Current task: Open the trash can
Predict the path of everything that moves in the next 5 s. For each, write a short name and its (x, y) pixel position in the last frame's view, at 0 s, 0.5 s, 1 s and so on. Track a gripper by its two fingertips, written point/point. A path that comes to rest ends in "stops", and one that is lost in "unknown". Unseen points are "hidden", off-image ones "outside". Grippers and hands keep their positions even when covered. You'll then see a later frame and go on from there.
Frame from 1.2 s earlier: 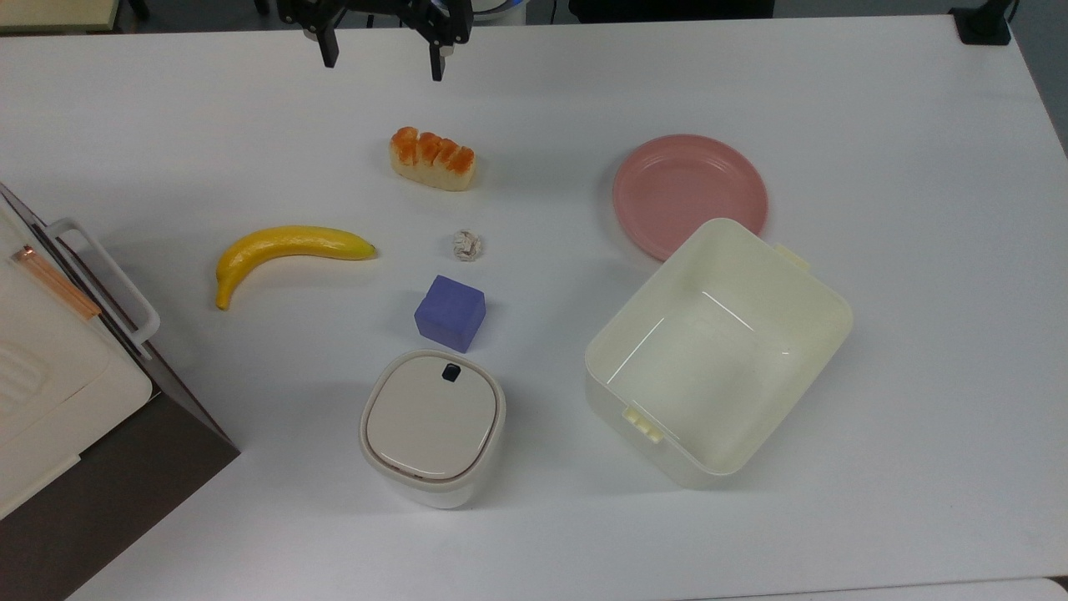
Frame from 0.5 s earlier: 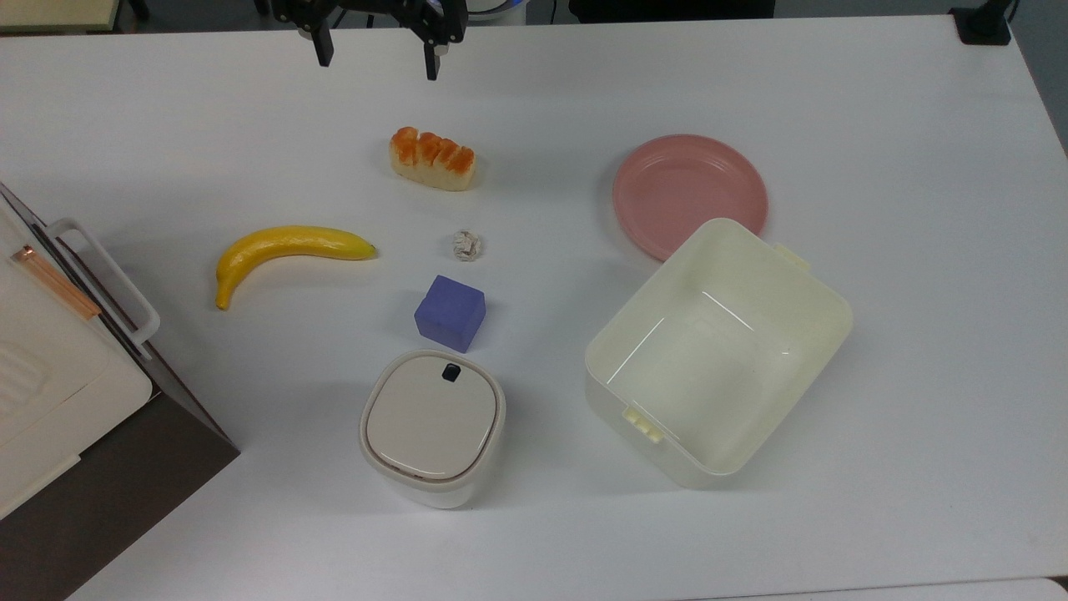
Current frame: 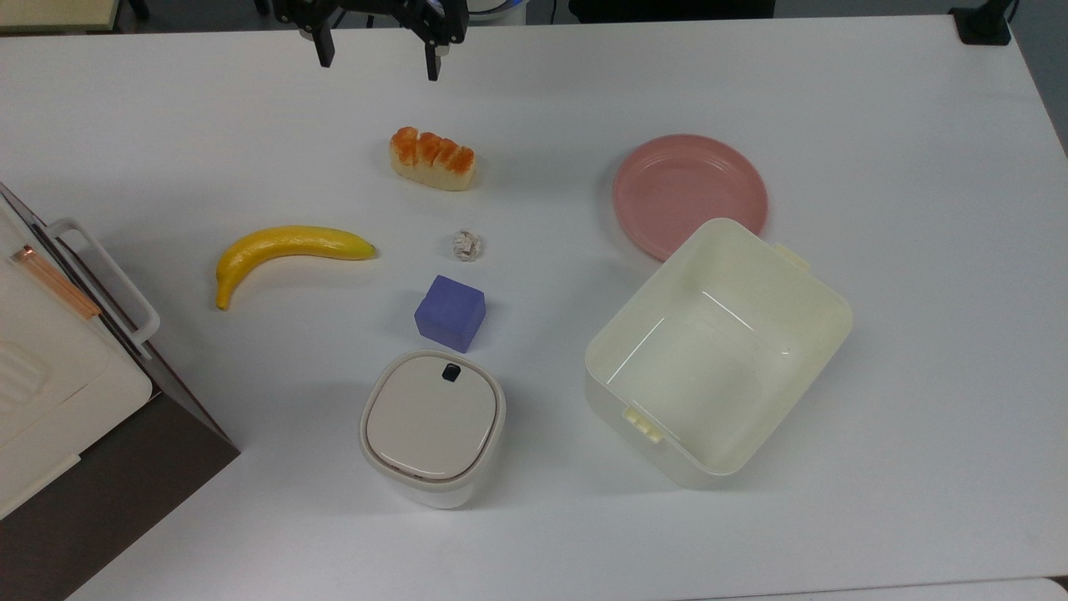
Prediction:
gripper: (332, 62)/(429, 75) (333, 63)/(430, 75) (333, 63)/(430, 75) (333, 63)/(430, 75) (333, 63)/(430, 75) (333, 63)/(430, 75) (358, 75)/(430, 84) (388, 179)/(389, 180) (391, 301)/(392, 301) (428, 351)/(429, 351) (449, 370)/(449, 370)

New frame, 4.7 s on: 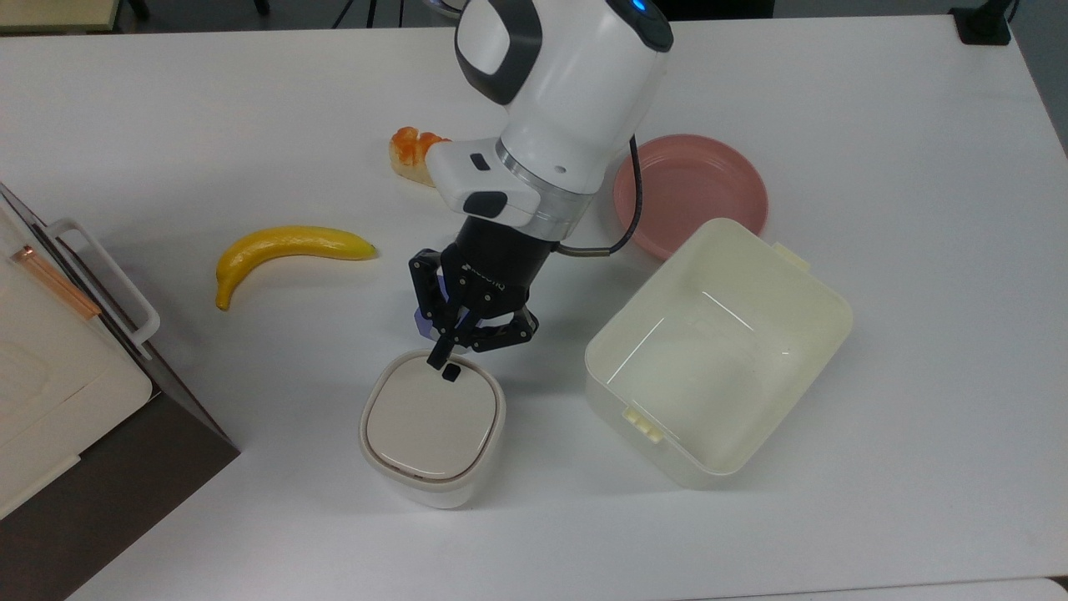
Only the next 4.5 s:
gripper: (436, 363)/(437, 364) (451, 372)/(451, 372) (447, 376)/(448, 376) (446, 377)/(446, 377) (396, 362)/(397, 363) (283, 295)/(283, 295) (357, 158)/(361, 158) (319, 48)/(351, 51) (291, 30)/(388, 38) (309, 18)/(406, 24)

